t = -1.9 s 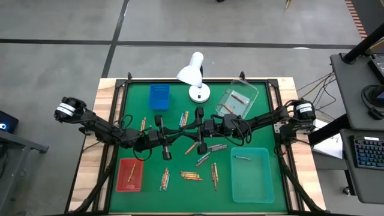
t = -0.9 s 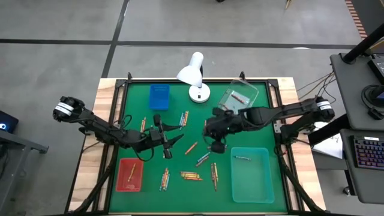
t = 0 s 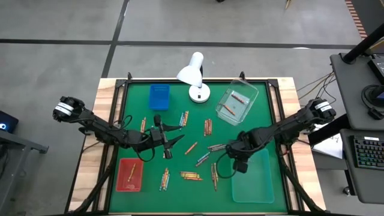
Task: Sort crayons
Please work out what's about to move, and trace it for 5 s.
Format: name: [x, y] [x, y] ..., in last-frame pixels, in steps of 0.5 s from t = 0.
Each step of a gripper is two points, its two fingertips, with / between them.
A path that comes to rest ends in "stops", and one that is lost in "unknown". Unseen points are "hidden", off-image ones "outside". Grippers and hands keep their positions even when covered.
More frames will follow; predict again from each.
robot's left gripper: [182, 127]/[184, 134] [182, 128]/[184, 135] [183, 132]/[185, 138] [169, 133]/[171, 139] [163, 144]/[166, 148] [163, 145]/[167, 149] [164, 146]/[167, 149] [166, 147]/[166, 147] [168, 147]/[168, 147] [155, 146]/[155, 146] [134, 164]/[134, 164]
robot's right gripper: [239, 159]/[240, 158] [240, 161]/[241, 157] [229, 160]/[229, 156] [219, 153]/[220, 150] stops

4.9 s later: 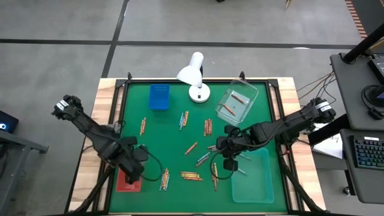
robot's left gripper: [139, 162]/[139, 162] [129, 168]/[129, 168] [133, 173]/[133, 173] [136, 174]/[136, 174] [136, 173]/[137, 174] [139, 176]/[142, 179] [158, 161]/[159, 165] [165, 145]/[165, 148] [163, 135]/[164, 138] [171, 124]/[172, 127] [175, 124]/[176, 127]
robot's right gripper: [219, 153]/[219, 150] [219, 153]/[219, 150] [220, 155]/[220, 152] [220, 160]/[220, 156] [220, 162]/[220, 159] [218, 160]/[218, 157] [213, 153]/[213, 150] [210, 141]/[211, 140] [209, 136]/[210, 134] [210, 133]/[210, 131] [218, 144]/[219, 142]

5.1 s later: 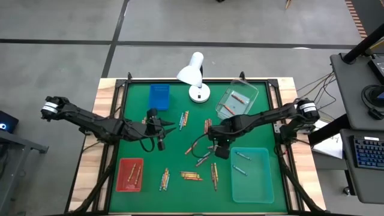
brown crayon: [215, 146] [215, 146] [215, 146] hidden hidden hidden hidden [182, 139] [181, 138] [176, 130] [170, 118]
robot's left gripper: [175, 124]/[176, 127] [176, 123]/[177, 126] [176, 124]/[177, 127] [176, 124]/[177, 127] [176, 124]/[177, 127] [178, 135]/[178, 138] [176, 133]/[176, 138] [183, 136]/[183, 144] [183, 137]/[183, 137] [182, 132]/[182, 132] [161, 104]/[162, 104]
robot's right gripper: [220, 144]/[221, 143] [217, 146]/[217, 144] [216, 146]/[216, 142] [216, 146]/[216, 143] [215, 144]/[215, 143] [205, 141]/[205, 141] [183, 141]/[183, 141] [181, 140]/[181, 140] [181, 140]/[181, 140] [181, 139]/[181, 132] [185, 134]/[185, 128]

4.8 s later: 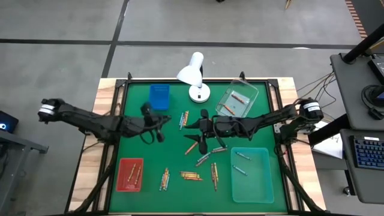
brown crayon: [170, 118] hidden hidden hidden [159, 96] stops
robot's left gripper: [170, 116]/[170, 116] [155, 92]/[156, 92] [157, 88]/[157, 88] [158, 90]/[158, 90] [156, 89]/[158, 91] [157, 86]/[160, 88] [161, 97]/[164, 100] [165, 111]/[167, 114] [169, 124]/[171, 128] [177, 133]/[179, 137] [190, 143]/[191, 148]
robot's right gripper: [184, 134]/[185, 128] [185, 136]/[186, 129] [186, 136]/[187, 130] [187, 138]/[188, 132] [187, 139]/[188, 133] [188, 139]/[188, 133] [188, 139]/[188, 133] [189, 139]/[189, 134] [194, 140]/[195, 135] [208, 141]/[209, 136] [211, 146]/[213, 142]

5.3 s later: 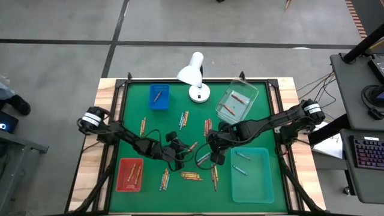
orange crayon: [191, 148] [191, 148] [191, 146] [191, 143] [186, 139] [169, 130] [174, 136] [179, 136] [185, 136] [200, 128] hidden
robot's left gripper: [189, 147]/[190, 151] [189, 148]/[190, 152] [188, 147]/[189, 150] [188, 148]/[188, 148] [184, 138]/[184, 138] [166, 131]/[166, 131] [174, 137]/[174, 137] [183, 139]/[183, 139] [183, 135]/[183, 138] [180, 124]/[183, 132] [180, 123]/[184, 131]
robot's right gripper: [211, 148]/[213, 144] [211, 148]/[212, 144] [210, 148]/[211, 145] [208, 150]/[209, 147] [199, 152]/[199, 149] [187, 146]/[187, 143] [185, 139]/[185, 134] [184, 140]/[184, 132] [184, 136]/[184, 136] [191, 119]/[192, 119] [224, 97]/[225, 97]

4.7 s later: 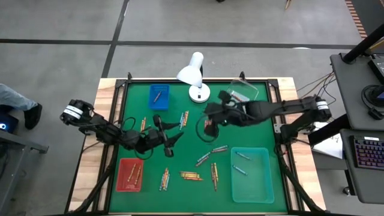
orange crayon: [208, 123] hidden hidden hidden hidden [237, 101] [237, 101] hidden [237, 101] stops
robot's left gripper: [180, 123]/[183, 131] [180, 123]/[184, 131] [180, 123]/[184, 130] [180, 123]/[184, 130] [180, 123]/[184, 130] [181, 124]/[184, 131] [183, 130]/[186, 136] [156, 129]/[160, 134] [147, 123]/[151, 128] [138, 120]/[142, 123] [137, 120]/[142, 123]
robot's right gripper: [205, 110]/[205, 110] [231, 96]/[231, 95] [239, 94]/[239, 94] [234, 99]/[234, 99] [234, 99]/[236, 98] [230, 96]/[233, 93] [220, 102]/[222, 99] [216, 122]/[217, 119] [215, 136]/[216, 133] [215, 135]/[216, 132] [215, 133]/[216, 130]

